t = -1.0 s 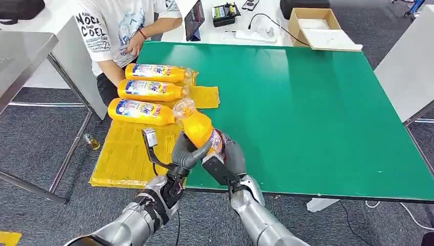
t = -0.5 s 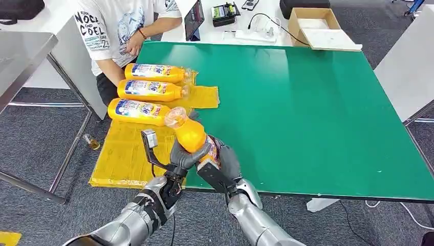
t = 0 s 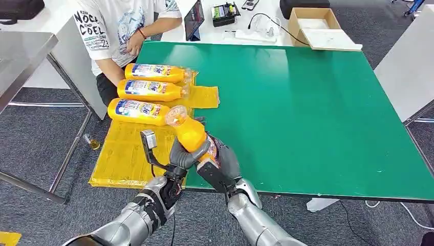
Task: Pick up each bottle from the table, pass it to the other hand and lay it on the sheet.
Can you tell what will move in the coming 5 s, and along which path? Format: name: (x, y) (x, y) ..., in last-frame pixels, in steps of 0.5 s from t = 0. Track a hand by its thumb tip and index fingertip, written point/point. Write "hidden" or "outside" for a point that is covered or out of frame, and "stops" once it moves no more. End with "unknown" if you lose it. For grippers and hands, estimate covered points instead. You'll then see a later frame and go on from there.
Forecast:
orange detergent bottle: (195, 140) (197, 139) (199, 137) (159, 121) (142, 127) (141, 147) (148, 157) (155, 153) (160, 148) stops
left robot hand: (209, 143)/(203, 119) (212, 141)/(204, 118) (214, 140)/(205, 118) (180, 123)/(165, 106) (161, 129)/(150, 113) (155, 149)/(154, 131) (161, 161)/(166, 145) (167, 156)/(173, 140) (176, 154)/(180, 134) (189, 155)/(183, 122) (179, 141)/(167, 119)
right robot hand: (197, 158)/(207, 134) (196, 158)/(212, 129) (196, 158)/(217, 124) (236, 148)/(253, 109) (287, 156)/(307, 103) (330, 170)/(357, 102) (312, 162)/(340, 100) (259, 148)/(296, 104) (214, 139)/(259, 108) (210, 144)/(252, 113) (212, 147)/(254, 116)

